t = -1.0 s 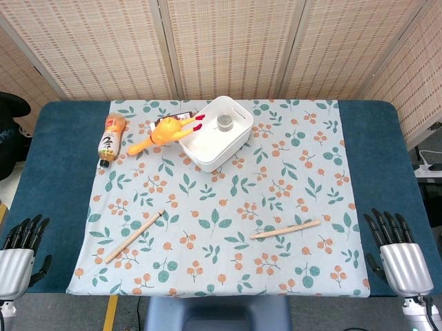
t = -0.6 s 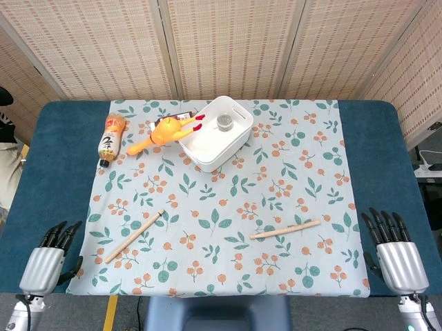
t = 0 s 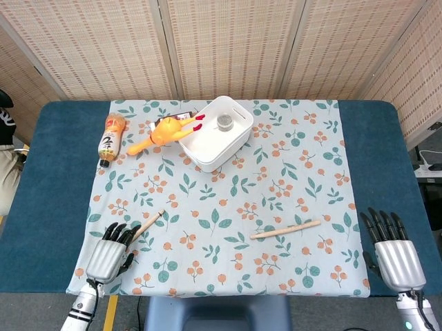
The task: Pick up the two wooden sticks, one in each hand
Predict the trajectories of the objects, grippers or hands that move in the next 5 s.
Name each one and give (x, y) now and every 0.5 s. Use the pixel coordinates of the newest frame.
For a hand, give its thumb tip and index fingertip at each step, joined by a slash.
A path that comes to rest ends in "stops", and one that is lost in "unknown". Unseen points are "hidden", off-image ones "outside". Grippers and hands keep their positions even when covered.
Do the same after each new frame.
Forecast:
wooden stick: (135, 237) (134, 237) (131, 240) (127, 241) (123, 237) (117, 228) (106, 223) (104, 222) (104, 223) (101, 219) (106, 210)
wooden stick: (285, 230) (285, 230) (285, 230) (285, 230) (285, 230) (285, 230) (285, 230) (286, 230) (288, 237) (288, 235) (269, 227)
left robot hand: (133, 254)/(139, 226) (133, 252)/(139, 230) (130, 250)/(134, 232) (127, 247)/(129, 232) (123, 241)/(124, 228) (116, 232)/(118, 220) (105, 227)/(105, 216) (102, 226)/(103, 215) (102, 227)/(102, 215) (98, 224)/(99, 211) (105, 214)/(105, 202)
right robot hand: (364, 252)/(361, 213) (365, 252)/(362, 212) (365, 252)/(362, 212) (365, 252)/(362, 212) (360, 252)/(356, 213) (337, 240)/(328, 207) (299, 226)/(295, 211) (299, 231)/(295, 217) (300, 233)/(297, 219) (300, 233)/(297, 220) (282, 230)/(280, 215)

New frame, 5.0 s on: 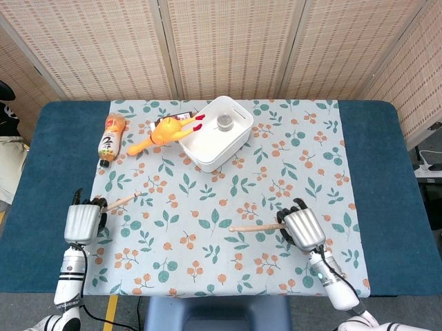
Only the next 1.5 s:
wooden stick: (106, 209) (128, 205) (152, 205) (158, 208)
wooden stick: (267, 227) (247, 217) (233, 210) (225, 211)
left robot hand: (105, 214)/(105, 201) (129, 209)/(129, 197) (151, 210)/(151, 198) (156, 213)/(157, 201)
right robot hand: (281, 230)/(278, 214) (255, 222)/(256, 208) (243, 219)/(243, 203) (240, 220)/(238, 203)

